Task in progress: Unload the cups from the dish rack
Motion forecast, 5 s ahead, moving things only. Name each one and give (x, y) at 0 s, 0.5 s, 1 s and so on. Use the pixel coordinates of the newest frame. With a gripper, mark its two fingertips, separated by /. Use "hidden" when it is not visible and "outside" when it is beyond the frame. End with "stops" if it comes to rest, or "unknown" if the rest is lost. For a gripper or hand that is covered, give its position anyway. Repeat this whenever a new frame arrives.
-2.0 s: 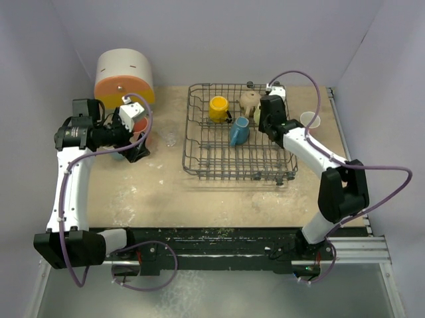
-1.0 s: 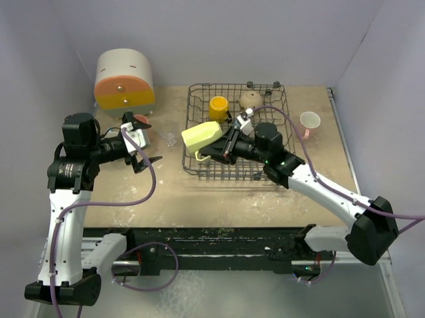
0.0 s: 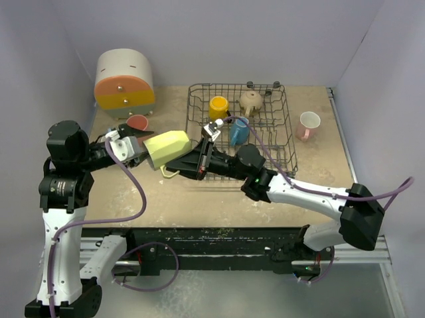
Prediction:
pale yellow-green mug: (167, 150) (164, 152) (148, 149) (148, 159) (158, 159) (162, 155) stops
robot's left gripper: (155, 132)/(160, 147) (156, 137)/(156, 139) (141, 140)/(142, 141) (143, 155)/(144, 156) (154, 152)/(155, 153) (155, 144)/(160, 149) (144, 118)/(159, 137) (131, 117)/(150, 136) (134, 127)/(152, 146) (134, 128)/(152, 147) (141, 130)/(157, 151)
robot's right gripper: (166, 165)/(166, 167) (170, 158)/(168, 167) (219, 133)/(233, 146) (234, 144)/(254, 155) (240, 148)/(260, 159) (240, 152)/(261, 162) (236, 139)/(258, 148) (233, 135)/(251, 141) (239, 138)/(244, 139) (241, 135)/(244, 135) (239, 112)/(242, 112)

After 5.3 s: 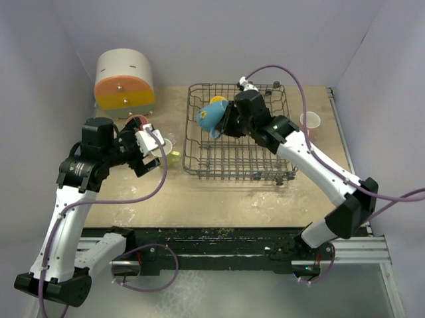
blue mug with flower: (213, 117) (188, 147) (178, 156) (172, 162) (183, 174) (209, 200) (228, 204) (235, 203) stops
robot's left gripper: (146, 134)/(158, 160) (154, 134)/(163, 164) (160, 132)/(167, 155) (167, 143)/(168, 146) (181, 155)/(181, 158) (217, 192)/(216, 195) (232, 194)/(231, 196) (241, 185)/(236, 197) (224, 129)/(224, 157) (174, 127)/(184, 151) (170, 132)/(181, 156)
robot's right gripper: (217, 126)/(221, 127) (192, 158)/(194, 159) (182, 167)/(183, 169) (179, 170)/(179, 175) (232, 136)/(248, 146) (252, 128)/(274, 137) (257, 130)/(280, 139) (258, 130)/(281, 139) (251, 115)/(274, 120) (246, 111)/(264, 113) (247, 113)/(259, 114)

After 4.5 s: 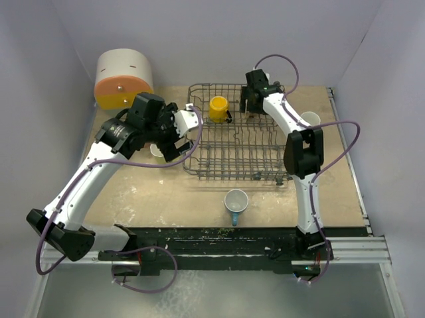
round beige mug: (251, 102) (251, 102) (251, 102) (251, 102) (251, 102) (251, 100) (250, 78) (227, 105) (209, 120) (195, 130) (185, 137)
robot's left gripper: (174, 127)/(184, 152) (170, 132)/(181, 156) (169, 132)/(180, 157) (167, 133)/(178, 158) (166, 132)/(178, 157) (166, 132)/(177, 157) (164, 133)/(176, 158) (163, 132)/(174, 160) (174, 114)/(186, 143) (176, 103)/(188, 129) (182, 112)/(187, 126)
robot's right gripper: (246, 112)/(264, 113) (247, 113)/(259, 114) (248, 110)/(255, 111) (248, 111)/(252, 112) (248, 117)/(251, 117) (249, 113)/(252, 113) (248, 93)/(252, 93) (224, 122)/(228, 122) (207, 141)/(209, 143) (198, 152)/(199, 154) (185, 157)/(185, 159)

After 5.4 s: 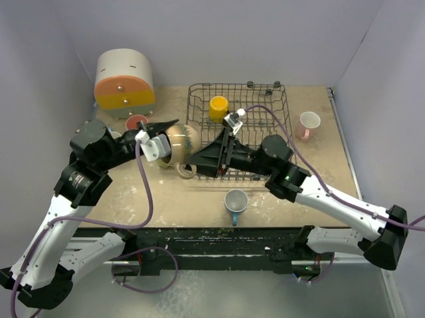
round beige mug: (181, 146) (181, 183) (197, 199) (204, 205) stops
robot's left gripper: (180, 122)/(181, 125) (184, 166)/(184, 169) (197, 189)/(197, 192) (209, 195)/(209, 197) (208, 191)/(207, 195) (209, 175)/(205, 197) (181, 127)/(187, 153) (156, 130)/(168, 152) (156, 131)/(169, 152) (158, 132)/(170, 153) (155, 139)/(167, 161)
robot's right gripper: (186, 157)/(187, 164) (229, 129)/(244, 139) (243, 131)/(261, 141) (249, 130)/(268, 140) (249, 130)/(267, 139) (249, 127)/(268, 137) (243, 110)/(264, 117) (226, 106)/(242, 104) (223, 117)/(237, 114) (224, 115)/(227, 114) (224, 112)/(226, 111)

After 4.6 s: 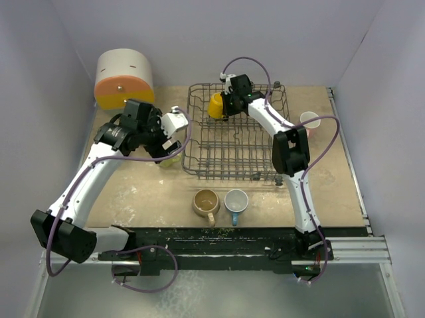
yellow mug with black handle: (218, 107) (218, 99) (215, 96) (208, 133) (189, 142) (176, 154) (168, 172) (163, 188) (171, 197) (175, 196) (175, 195)
robot's left gripper: (157, 133)/(169, 154) (154, 139)/(167, 161) (154, 130)/(168, 153) (165, 125)/(174, 152) (168, 123)/(176, 151) (170, 130)/(170, 131) (169, 152)/(169, 153) (164, 178)/(164, 178) (173, 185)/(173, 186) (172, 179)/(172, 192) (145, 136)/(161, 157)
robot's right gripper: (224, 114)/(226, 113) (223, 106)/(225, 105) (224, 104)/(227, 104) (217, 146)/(218, 147) (197, 155)/(197, 156) (184, 161)/(183, 162) (204, 143)/(211, 154) (231, 143)/(251, 152) (245, 146)/(266, 155) (249, 148)/(271, 157) (268, 145)/(292, 154)

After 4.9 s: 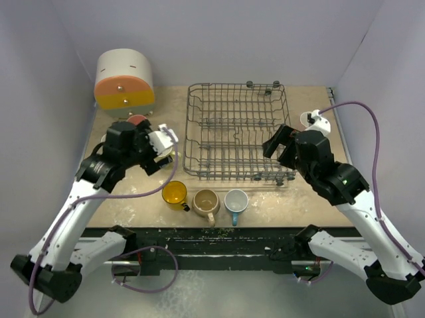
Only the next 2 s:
robot's left gripper: (149, 137)/(164, 160) (130, 153)/(151, 164) (132, 157)/(154, 166) (134, 170)/(155, 177) (127, 171)/(149, 174)
robot's right gripper: (265, 144)/(289, 153) (286, 153)/(312, 160) (295, 154)/(321, 162) (294, 158)/(319, 167) (294, 162)/(317, 171)

